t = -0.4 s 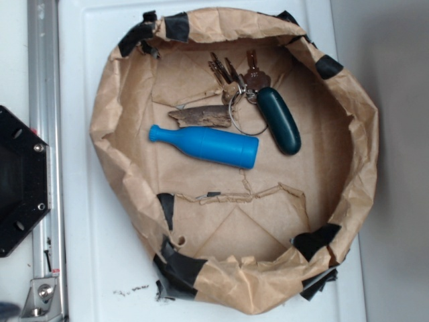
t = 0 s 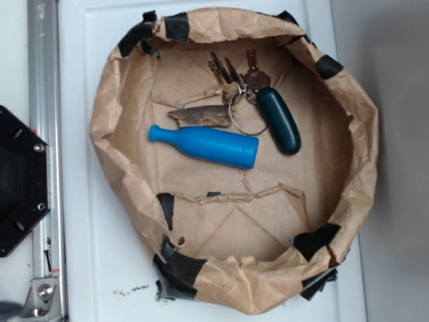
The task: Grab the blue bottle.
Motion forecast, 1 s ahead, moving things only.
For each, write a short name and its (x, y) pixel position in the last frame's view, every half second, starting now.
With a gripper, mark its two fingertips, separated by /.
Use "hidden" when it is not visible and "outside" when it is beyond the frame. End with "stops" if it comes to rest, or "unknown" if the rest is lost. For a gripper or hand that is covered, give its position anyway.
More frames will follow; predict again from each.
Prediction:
robot's right gripper: outside (173, 100)/(169, 181) (238, 118)/(219, 173)

